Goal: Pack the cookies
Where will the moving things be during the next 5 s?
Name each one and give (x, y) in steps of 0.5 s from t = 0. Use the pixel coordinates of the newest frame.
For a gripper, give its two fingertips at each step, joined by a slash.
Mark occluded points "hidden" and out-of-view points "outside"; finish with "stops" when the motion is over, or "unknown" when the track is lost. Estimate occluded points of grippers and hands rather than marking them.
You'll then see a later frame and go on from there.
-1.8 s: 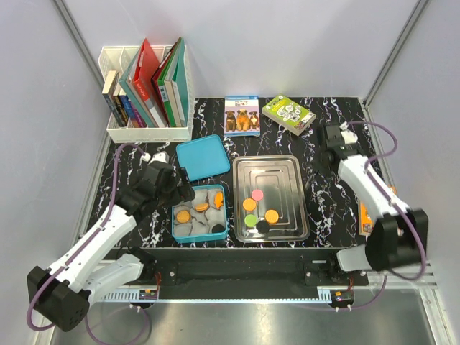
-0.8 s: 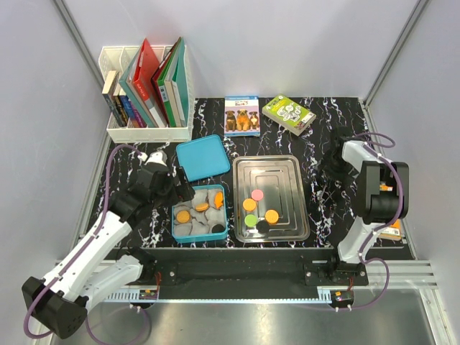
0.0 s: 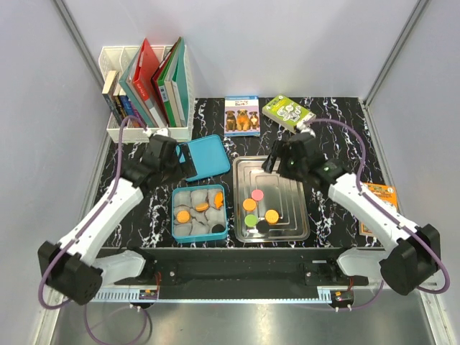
blue square tin lid: (203, 157) (203, 157) (203, 157) (203, 157) (202, 157) (199, 156) (193, 139) (201, 130) (212, 133) (220, 135) (227, 139)
robot's left gripper: (169, 178)/(194, 170) (173, 152)/(173, 152) (165, 158)/(182, 150) (173, 164)/(179, 161) (174, 163)/(179, 161) (176, 163)/(176, 163) (165, 140)/(165, 140) (172, 131)/(172, 131) (182, 127)/(182, 127) (187, 127)/(187, 127) (200, 128)/(200, 128)
robot's right gripper: (264, 166)/(284, 171) (262, 169)/(266, 170) (257, 172)/(262, 173) (256, 173)/(261, 174) (257, 173)/(262, 174) (257, 173)/(262, 174) (258, 170)/(262, 171) (262, 154)/(262, 154) (252, 147)/(255, 155) (262, 143)/(257, 157) (272, 133)/(257, 149)

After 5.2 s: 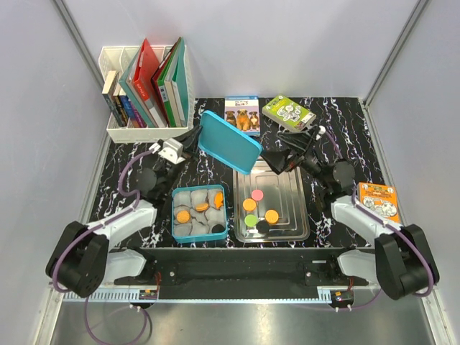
blue square tin lid: (229, 142) (232, 132) (236, 129) (239, 134) (242, 136) (250, 136) (247, 119) (245, 101) (249, 134) (253, 145) (258, 152)
robot's left gripper: (200, 125)/(200, 125) (201, 118)/(201, 118) (203, 112)/(203, 112) (208, 124)/(208, 124) (210, 121)/(210, 121) (220, 128)/(220, 128) (213, 124)/(213, 124) (207, 79)/(207, 79) (222, 120)/(222, 120) (229, 144)/(229, 144) (235, 147)/(235, 147)
robot's right gripper: (276, 134)/(260, 150) (282, 156)/(277, 165) (275, 159)/(270, 172) (278, 155)/(267, 166) (284, 146)/(268, 157) (276, 132)/(262, 145) (268, 137)/(257, 149) (298, 147)/(310, 141) (300, 152)/(304, 152) (312, 155)/(312, 155) (293, 157)/(312, 158)

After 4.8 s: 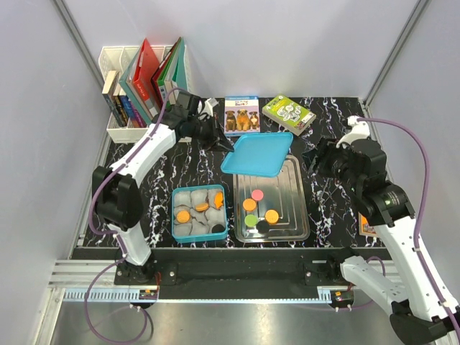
blue square tin lid: (257, 154) (258, 150) (261, 153) (262, 161) (261, 165) (247, 178) (241, 181) (248, 174) (256, 168) stops
robot's left gripper: (233, 149)/(233, 149) (235, 148)/(235, 148) (237, 152)/(237, 152) (248, 176)/(248, 176) (241, 166)/(241, 166) (225, 170)/(225, 170) (217, 170)/(217, 170) (225, 151)/(225, 151) (231, 153)/(231, 153) (234, 153)/(234, 153) (234, 156)/(234, 156)
robot's right gripper: (302, 154)/(318, 156) (298, 156)/(311, 156) (308, 165)/(330, 154) (295, 157)/(316, 137) (307, 159)/(332, 138) (305, 144)/(319, 139) (284, 161)/(295, 163) (278, 174)/(290, 180) (273, 172)/(286, 178) (284, 167)/(296, 173) (276, 163)/(284, 168)

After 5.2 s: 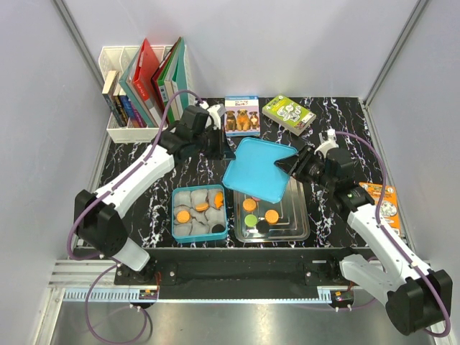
blue square tin lid: (259, 170) (265, 173) (278, 162) (274, 143) (265, 155) (276, 176) (269, 175) (271, 171) (270, 171) stops
robot's left gripper: (235, 156)/(235, 156) (228, 153)/(234, 152) (222, 150)/(229, 147) (214, 164)/(227, 152) (221, 150)/(228, 135) (228, 156)/(226, 142) (234, 165)/(232, 151) (203, 160)/(216, 151) (201, 173)/(212, 160) (216, 176)/(226, 164) (228, 171)/(236, 159)
robot's right gripper: (276, 163)/(281, 165) (280, 165)/(281, 165) (289, 157)/(291, 157) (285, 152)/(287, 150) (275, 167)/(276, 164) (284, 185)/(284, 182) (275, 181)/(275, 179) (276, 176)/(276, 173) (275, 175)/(276, 173) stops

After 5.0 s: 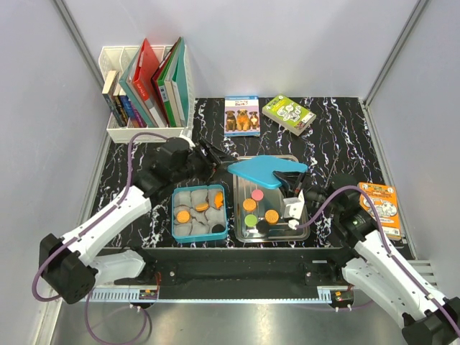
blue square tin lid: (267, 171) (267, 171) (269, 170) (273, 169) (262, 166) (239, 162) (226, 178) (224, 169) (225, 169) (226, 171) (225, 178)
robot's left gripper: (228, 171)/(236, 159) (239, 176)/(248, 164) (236, 177)/(246, 166) (252, 157)/(252, 156) (242, 150)/(243, 148) (227, 149)/(228, 148) (212, 161)/(213, 161) (205, 151)/(205, 151) (204, 152)/(203, 152) (205, 153)/(204, 151) (168, 162)/(176, 157)
robot's right gripper: (272, 175)/(272, 173) (271, 175)/(271, 173) (269, 174)/(269, 172) (268, 176)/(269, 173) (265, 186)/(273, 158) (281, 119)/(303, 112) (275, 134)/(287, 143) (270, 157)/(271, 162) (257, 160)/(260, 166) (246, 166)/(246, 166) (243, 176)/(243, 176)

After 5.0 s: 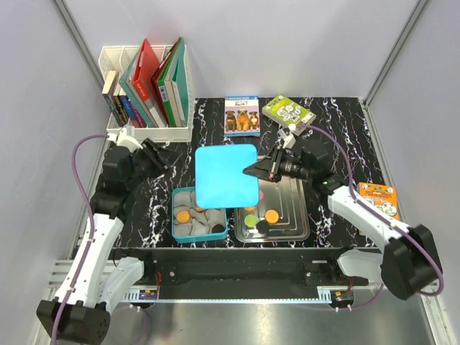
blue square tin lid: (227, 176) (209, 193) (197, 202) (197, 207) (198, 210) stops
robot's left gripper: (172, 157)/(180, 152) (155, 185)/(163, 179) (155, 197)/(162, 190) (158, 201)/(164, 195) (166, 202)/(171, 197) (168, 203)/(173, 199) (166, 201)/(171, 197) (166, 201)/(171, 197) (168, 206)/(173, 202) stops
robot's right gripper: (245, 172)/(245, 172) (226, 187)/(226, 187) (212, 195)/(212, 195) (212, 197)/(212, 198) (214, 204)/(214, 204) (212, 204)/(214, 206) (213, 203)/(214, 204) (213, 203)/(213, 203) (216, 203)/(216, 204) stops

